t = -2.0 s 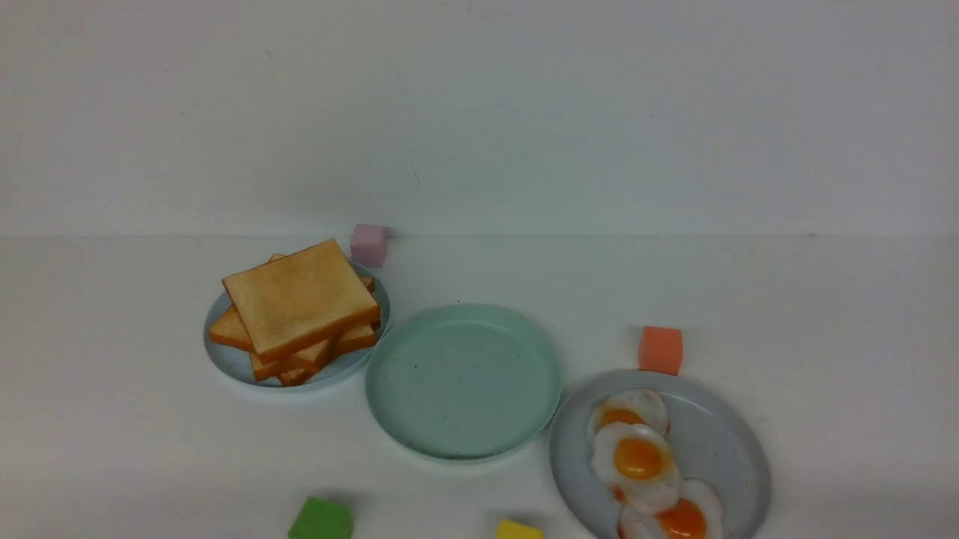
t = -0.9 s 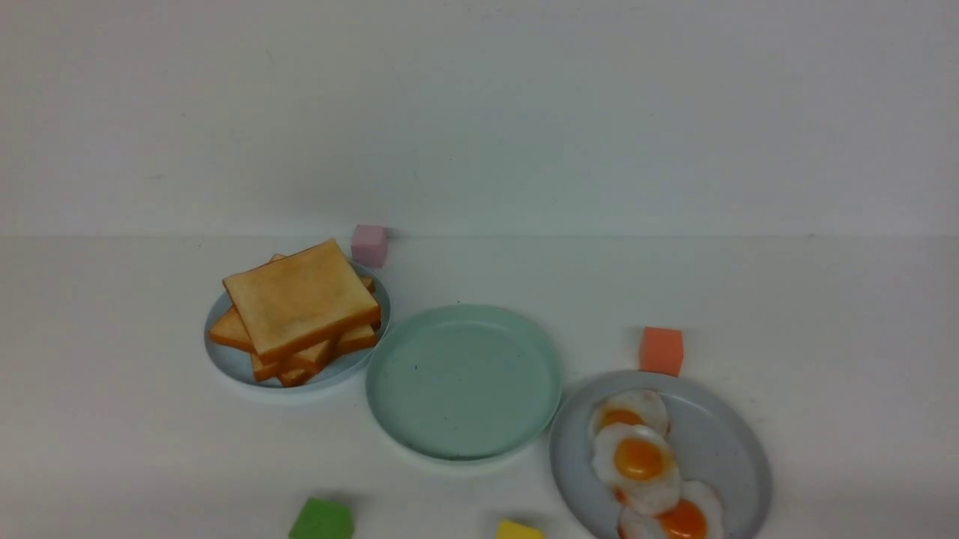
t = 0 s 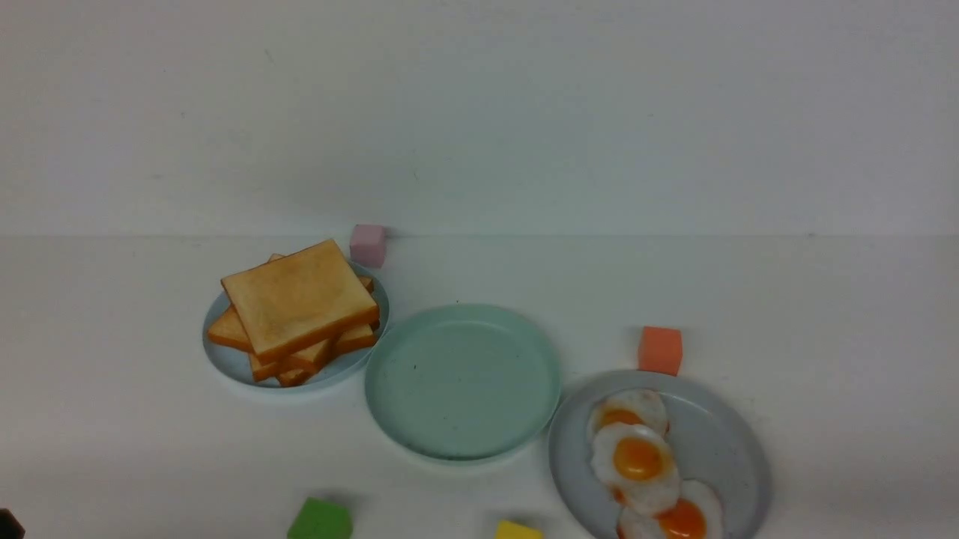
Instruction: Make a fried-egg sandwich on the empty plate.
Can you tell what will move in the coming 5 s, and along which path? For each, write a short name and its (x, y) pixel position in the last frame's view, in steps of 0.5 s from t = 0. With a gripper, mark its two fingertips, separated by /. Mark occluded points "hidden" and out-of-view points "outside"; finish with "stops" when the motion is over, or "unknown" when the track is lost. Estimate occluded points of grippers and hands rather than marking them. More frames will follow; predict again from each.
slice of toast: (301, 299) (301, 299) (301, 299) (301, 299) (301, 299) (303, 298) (308, 296) (414, 325) (477, 369) (453, 378) (456, 384)
robot's left gripper: outside/(0, 531) outside outside/(11, 238) (181, 331)/(210, 308) (221, 317)/(263, 288) (248, 325)/(274, 302) (258, 315)/(259, 314) (355, 280)/(356, 280) (433, 367)/(435, 367) (406, 369)/(408, 368) (380, 356)/(413, 351)
robot's right gripper: outside outside outside (823, 433)/(855, 438) (763, 470)/(793, 469) (763, 470)/(793, 469) (763, 475)/(794, 474) (770, 472)/(801, 470) (769, 470)/(800, 468) (770, 471)/(800, 468) (777, 446)/(824, 442)

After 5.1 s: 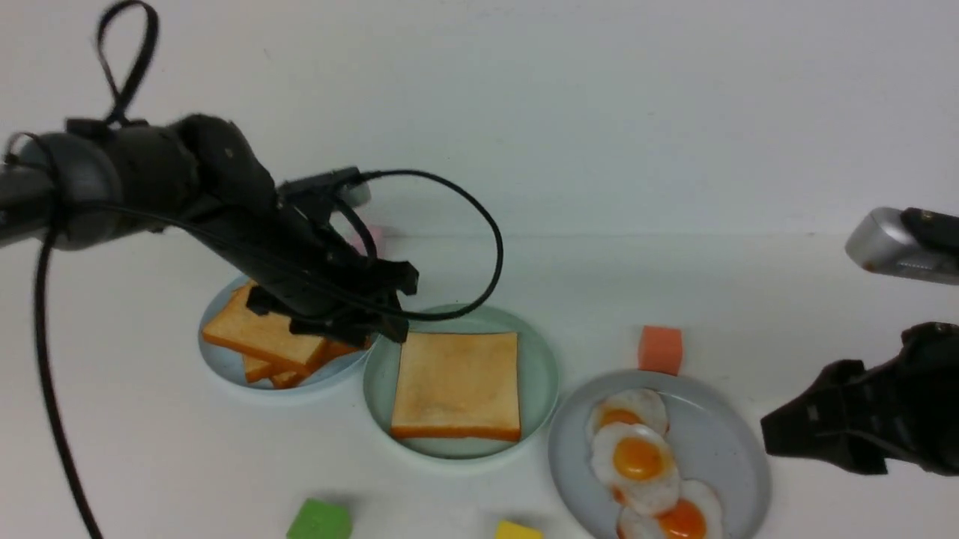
fried egg: (635, 467) (635, 467) (635, 467) (641, 458) (647, 446) (654, 434) (573, 407) (470, 377) (450, 371) stops
robot's left gripper: (368, 339)/(405, 334) (355, 322)/(358, 322) (444, 452)/(444, 452) (439, 448)/(439, 448) (438, 447)/(438, 447) (434, 447)/(435, 447) (329, 415)/(330, 415) (241, 420)/(242, 420) (243, 380)/(244, 380) (172, 291)/(193, 277) (191, 316)/(232, 297)
robot's right gripper: (767, 438)/(816, 435) (713, 401)/(757, 406) (680, 430)/(709, 435) (656, 434)/(682, 441) (656, 456)/(667, 459) (671, 434)/(673, 435) (572, 319)/(575, 318) (472, 335)/(476, 335) (483, 291)/(520, 278) (548, 300)/(585, 279) (579, 408)/(610, 379)

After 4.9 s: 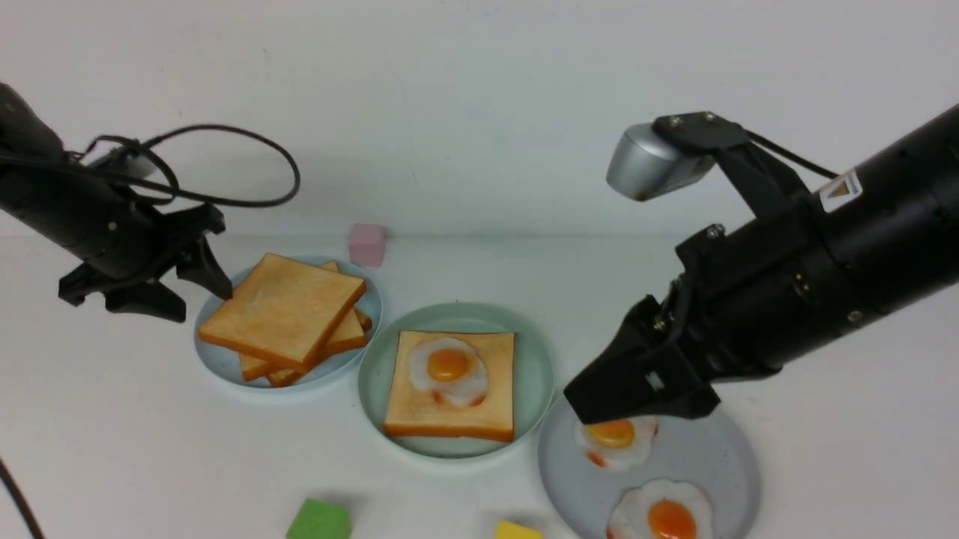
slice of toast: (283, 311) (287, 309) (288, 269) (415, 317) (461, 353) (454, 362) (456, 370) stops
robot's left gripper: (187, 308)/(229, 288) (216, 333)/(242, 320) (213, 297)/(225, 290) (364, 360)/(374, 354) (399, 376)/(409, 370) (394, 397)/(404, 391) (390, 401)/(413, 388) (310, 340)/(346, 322) (341, 332)/(341, 332) outside (23, 509)/(23, 509)
robot's right gripper: (580, 402)/(611, 372) (578, 410)/(609, 381) (591, 415)/(624, 387) (666, 400)/(672, 397) (663, 382)/(663, 382) (663, 382)/(663, 382) (658, 383)/(660, 382) (689, 374)/(693, 372) (860, 427)/(866, 425) outside outside

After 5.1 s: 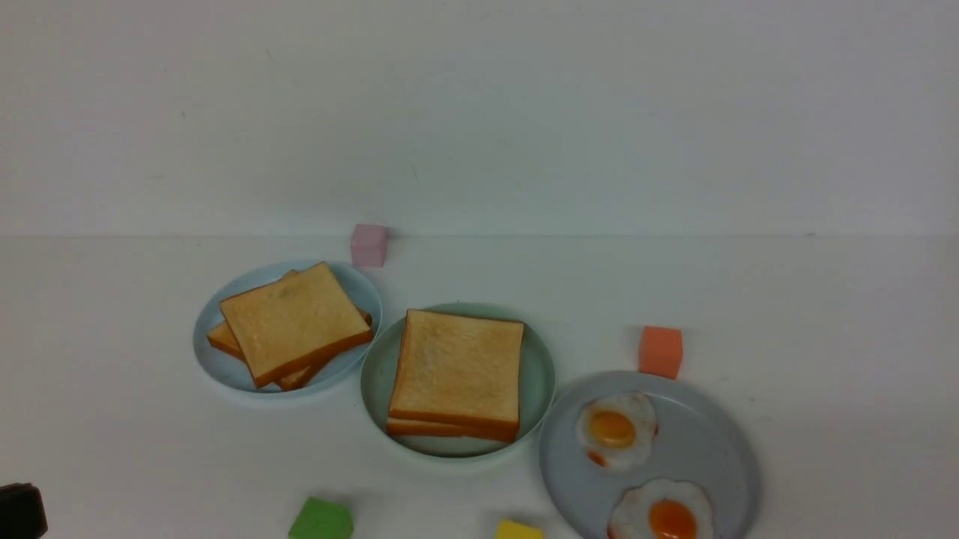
robot's left gripper: (22, 508)/(22, 508) outside outside outside stops

